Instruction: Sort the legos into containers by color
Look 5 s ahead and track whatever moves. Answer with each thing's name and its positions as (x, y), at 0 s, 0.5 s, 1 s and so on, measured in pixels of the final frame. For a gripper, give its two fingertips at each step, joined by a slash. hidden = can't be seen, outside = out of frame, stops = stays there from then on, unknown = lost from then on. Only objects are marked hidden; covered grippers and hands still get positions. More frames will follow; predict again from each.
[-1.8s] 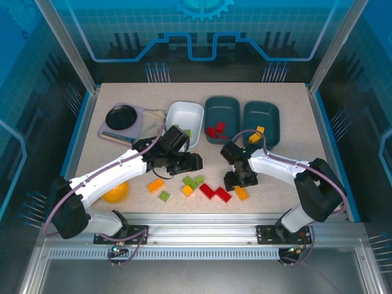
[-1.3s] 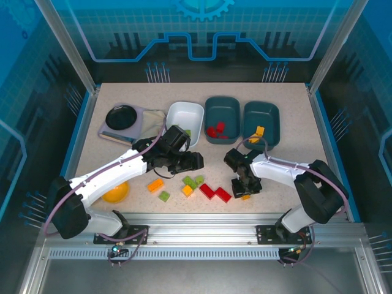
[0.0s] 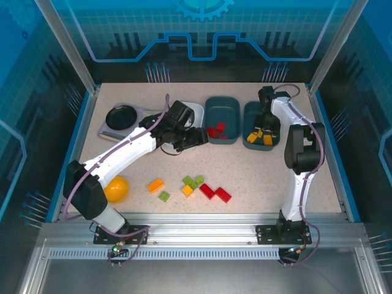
small green lego brick: (164, 196) (164, 196) (164, 196) (165, 196) (173, 150) (184, 121) (188, 126) stops
robot's left gripper: (191, 146)/(205, 141) (159, 187)/(174, 180) (155, 202)/(168, 191) (161, 200)/(166, 195) (170, 147)/(175, 142) (182, 122)/(187, 118) (181, 125)/(191, 119) (171, 139)/(183, 131) (168, 167)/(180, 159) (167, 166)/(179, 157) (168, 160)/(180, 151)
robot's right gripper: (258, 133)/(271, 136) (211, 150)/(225, 145) (196, 179)/(208, 169) (195, 178)/(206, 169) (205, 145)/(219, 142) (207, 125)/(221, 125) (217, 155)/(232, 152) (218, 199)/(231, 190) (222, 201)/(231, 195) (224, 173)/(230, 171) (218, 117)/(224, 116)

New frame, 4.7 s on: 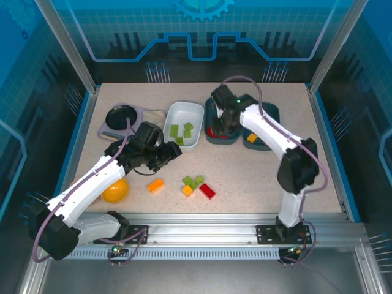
long green lego brick: (190, 183) (190, 183) (190, 183) (190, 183) (190, 183) (187, 169) (184, 134) (187, 112) (186, 115) stops
robot's left gripper: (167, 162)/(179, 154) (168, 159)/(180, 151) (171, 167)/(184, 160) (177, 184)/(189, 174) (183, 188)/(193, 181) (186, 182)/(192, 178) (173, 125)/(179, 120) (182, 113)/(188, 108) (181, 119)/(189, 110) (153, 126)/(164, 113) (124, 179)/(134, 163)
robot's right gripper: (217, 132)/(223, 131) (216, 113)/(222, 114) (213, 116)/(225, 116) (204, 155)/(218, 149) (209, 167)/(223, 160) (210, 168)/(223, 162) (206, 153)/(219, 149) (205, 141)/(218, 139) (206, 144)/(219, 142) (177, 178)/(186, 162) (162, 191)/(167, 174)

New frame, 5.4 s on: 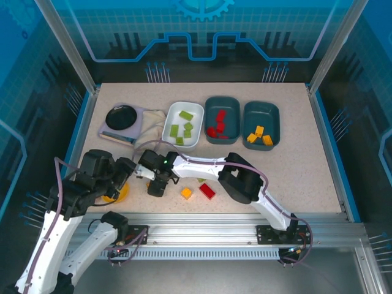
long yellow lego brick: (154, 184) hidden hidden (253, 115) (252, 117) hidden hidden (252, 116) stops
small green lego brick: (202, 178) (202, 178) (202, 178) (202, 178) (202, 178) (202, 178) (202, 178) (200, 173) (191, 149) (183, 126) (180, 118)
robot's left gripper: (123, 183)/(133, 167) (123, 181)/(133, 166) (139, 169)/(150, 156) (187, 143)/(200, 134) (201, 137)/(214, 130) (197, 147)/(211, 140) (196, 174)/(212, 167) (197, 180)/(209, 174) (200, 179)/(207, 176) (185, 130)/(191, 127) (178, 120)/(184, 117)
robot's right gripper: (155, 191)/(160, 174) (153, 182)/(157, 175) (170, 158)/(174, 153) (248, 112)/(255, 113) (250, 113)/(258, 116) (248, 108)/(260, 112) (222, 161)/(239, 157) (225, 168)/(240, 164) (224, 169)/(239, 165) (215, 161)/(229, 156) (208, 150)/(222, 146)

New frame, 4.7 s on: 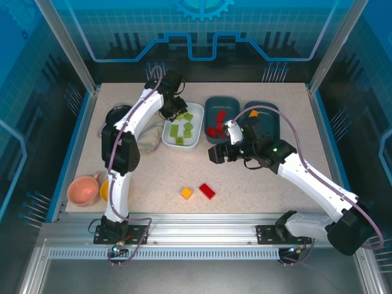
small yellow lego brick: (186, 193) (186, 193) (186, 193) hidden (186, 193) hidden (260, 123) stops
robot's left gripper: (177, 119)/(182, 115) (177, 123)/(183, 119) (176, 121)/(186, 115) (151, 132)/(163, 122) (139, 183)/(150, 171) (141, 184)/(151, 172) (177, 154)/(188, 145) (197, 142)/(209, 134) (199, 145)/(211, 137) (170, 159)/(183, 151) (151, 175)/(165, 167)
robot's right gripper: (209, 153)/(223, 148) (208, 150)/(222, 146) (209, 152)/(223, 147) (188, 194)/(198, 179) (180, 202)/(190, 189) (187, 193)/(192, 188) (248, 129)/(255, 128) (257, 117)/(264, 118) (255, 119)/(267, 121) (204, 158)/(219, 148) (203, 198)/(214, 184)

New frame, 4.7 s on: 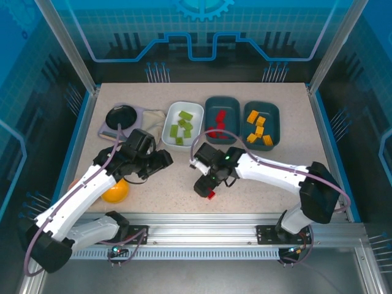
long yellow lego brick: (268, 140) (268, 140) (268, 140) (268, 140) (268, 140) (268, 140) (268, 140) (268, 140) (267, 137) (266, 133) (266, 132)
long red lego brick: (207, 191) (207, 191) hidden hidden (228, 123) stops
robot's left gripper: (156, 170)/(170, 162) (151, 175)/(165, 167) (160, 171)/(173, 163) (181, 136)/(193, 127) (184, 133)/(196, 125) (184, 134)/(196, 125) (173, 135)/(186, 125) (127, 140)/(148, 130) (120, 145)/(141, 140) (123, 145)/(143, 142) (123, 140)/(143, 137)
robot's right gripper: (201, 189)/(214, 175) (206, 198)/(215, 188) (208, 175)/(214, 170) (223, 120)/(230, 119) (226, 127)/(233, 126) (224, 125)/(234, 124) (225, 118)/(241, 117) (264, 137)/(287, 140) (258, 147)/(280, 146) (255, 143)/(276, 141) (256, 138)/(277, 136)

